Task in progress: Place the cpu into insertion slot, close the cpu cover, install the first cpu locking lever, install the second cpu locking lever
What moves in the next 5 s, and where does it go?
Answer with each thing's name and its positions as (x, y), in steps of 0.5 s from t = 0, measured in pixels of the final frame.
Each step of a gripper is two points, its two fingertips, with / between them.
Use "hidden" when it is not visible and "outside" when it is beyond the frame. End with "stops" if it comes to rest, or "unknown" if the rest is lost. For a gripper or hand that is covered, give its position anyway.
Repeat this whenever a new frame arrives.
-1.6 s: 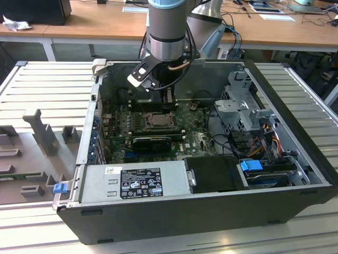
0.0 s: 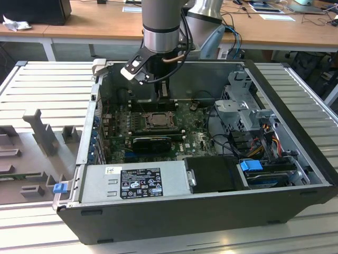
gripper: (161, 109)/(161, 109) (161, 107)/(161, 106) (162, 103)/(161, 103) (162, 99)/(162, 99) (162, 97)/(162, 96) stops

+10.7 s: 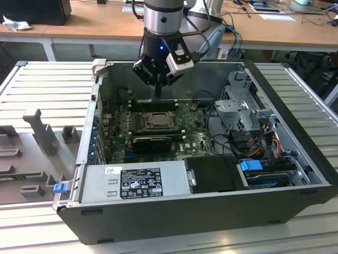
gripper: (158, 96)/(158, 96) (158, 97)/(157, 97) (156, 97)/(156, 97) (151, 97)/(150, 97) (149, 97)/(149, 97) (146, 99)/(146, 99) (141, 100)/(141, 100) (139, 101)/(138, 101) (132, 102)/(132, 102) stops

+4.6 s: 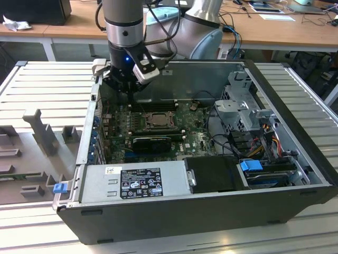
metal cpu locking lever: (142, 106) (142, 106) (148, 106) (156, 107) stops
gripper: (131, 102)/(131, 102) (132, 101)/(132, 101) (138, 100)/(137, 100) (147, 101)/(147, 101) (149, 101)/(149, 101) (149, 101)/(149, 101) (150, 101)/(149, 101) (153, 104)/(153, 104) (156, 105)/(156, 105) (159, 106)/(158, 106) (160, 105)/(159, 105)

